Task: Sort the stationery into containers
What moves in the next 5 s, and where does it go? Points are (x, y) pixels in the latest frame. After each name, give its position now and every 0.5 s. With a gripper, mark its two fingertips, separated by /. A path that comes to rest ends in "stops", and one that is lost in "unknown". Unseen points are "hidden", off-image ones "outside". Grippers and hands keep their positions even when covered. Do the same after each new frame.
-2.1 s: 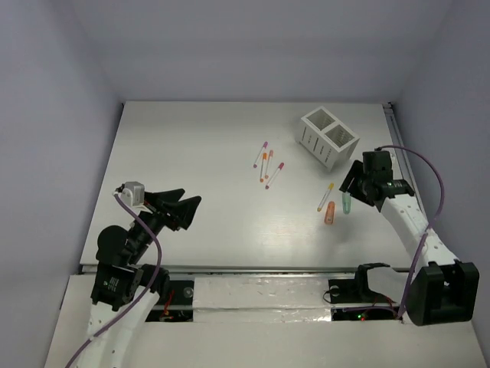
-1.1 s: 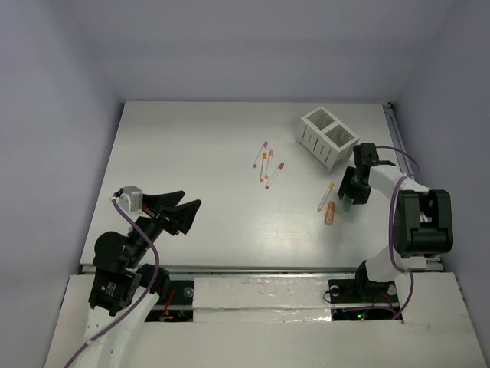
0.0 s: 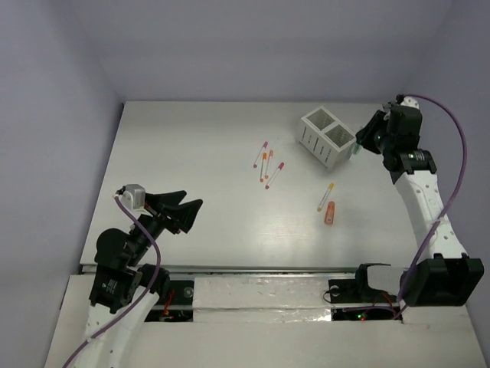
green translucent correction tape: (358, 145) (345, 135) hidden hidden hidden hidden hidden hidden hidden hidden hidden
orange translucent correction tape: (330, 213) (330, 213) (330, 213) (330, 213) (330, 213) (330, 213) (329, 213) (329, 197) (332, 169) (335, 153) (338, 138)
right gripper: (357, 137)/(362, 144) (344, 130)/(351, 134) (334, 125)/(346, 131) (335, 151)/(345, 158) (331, 187)/(341, 193) (325, 200)/(337, 206) (327, 203)/(336, 207) (329, 188)/(335, 193) (330, 159)/(338, 165) (331, 142)/(341, 149) (332, 124)/(345, 133)

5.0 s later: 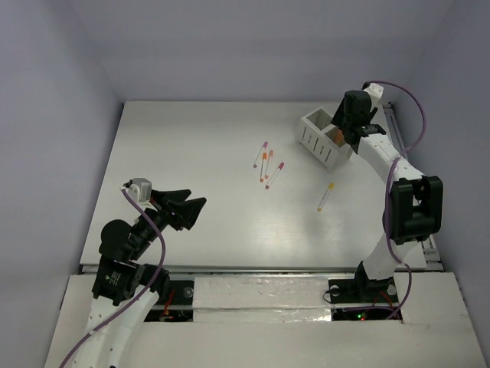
yellow-capped marker: (325, 197) (325, 197) (325, 197) (326, 197) (327, 194) (326, 169) (322, 107) (320, 108) (319, 117) (324, 124) (325, 127)
left gripper: (191, 191)/(206, 199) (190, 191)/(205, 199) (190, 192)/(205, 200) (191, 192)/(206, 201) (191, 192)/(205, 201) (193, 190)/(208, 199) (203, 179)/(217, 188) (206, 172)/(222, 181) stops
right gripper: (332, 123)/(345, 132) (337, 164)/(345, 170) (325, 194)/(338, 201) (324, 191)/(335, 197) (327, 187)/(332, 192) (325, 164)/(330, 170) (320, 108)/(326, 112) (315, 107)/(324, 110) (312, 110)/(325, 115) (293, 125)/(305, 130) (275, 158)/(287, 162)

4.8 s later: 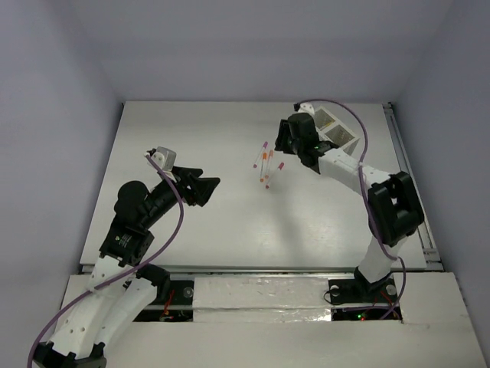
pink-capped marker: (274, 176) (274, 176) (282, 178) (283, 178) (286, 143) (322, 100) (319, 107) hidden (316, 123) stops
right gripper: (276, 149)/(289, 153) (273, 169)/(285, 171) (276, 171)/(285, 173) (279, 171)/(286, 173) (284, 141)/(290, 143) (317, 99)/(324, 103) (315, 104)/(322, 107) (310, 112)/(322, 116) (281, 136)/(291, 139) (268, 162)/(277, 164) (269, 162)/(277, 164)

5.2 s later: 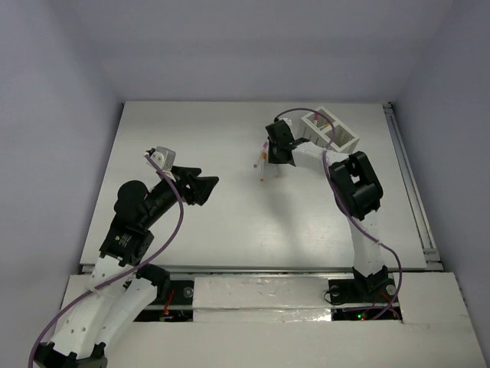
peach-capped marker: (276, 163) (276, 163) (309, 106) (320, 113) (321, 124) (322, 126) (322, 126) (322, 126) (322, 126) (322, 126) hidden
orange-capped marker: (263, 167) (263, 167) (263, 167) (263, 167) (263, 167) (263, 167) (263, 167) (263, 167) (265, 167) (275, 157) (299, 117)
right gripper: (270, 162)/(278, 163) (271, 159)/(278, 160) (302, 110)/(309, 114) (314, 108)/(323, 112) (315, 112)/(327, 116) (299, 128)/(311, 132) (275, 153)/(285, 155) (261, 167)/(269, 168) (262, 165)/(269, 166) (271, 156)/(277, 157) (297, 118)/(303, 121)

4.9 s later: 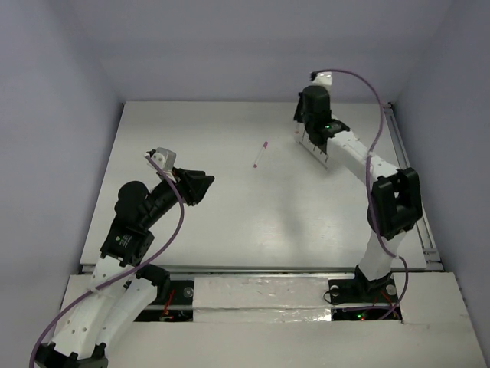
orange-capped marker: (299, 117) hidden hidden hidden (323, 121) (323, 121) (323, 121) (323, 121) (323, 121) hidden hidden
purple-capped marker: (260, 155) (260, 155) (260, 155) (260, 155) (260, 155) (262, 155) (266, 154) (269, 154) (298, 115) (318, 111) (318, 113)
right gripper: (295, 119)/(301, 122) (306, 115)/(312, 118) (313, 115)/(320, 118) (284, 133)/(293, 135) (255, 151)/(267, 152) (255, 156)/(265, 157) (260, 156)/(268, 157) (265, 156)/(272, 157) (294, 119)/(301, 122) (315, 111)/(321, 114) (316, 111)/(323, 115)

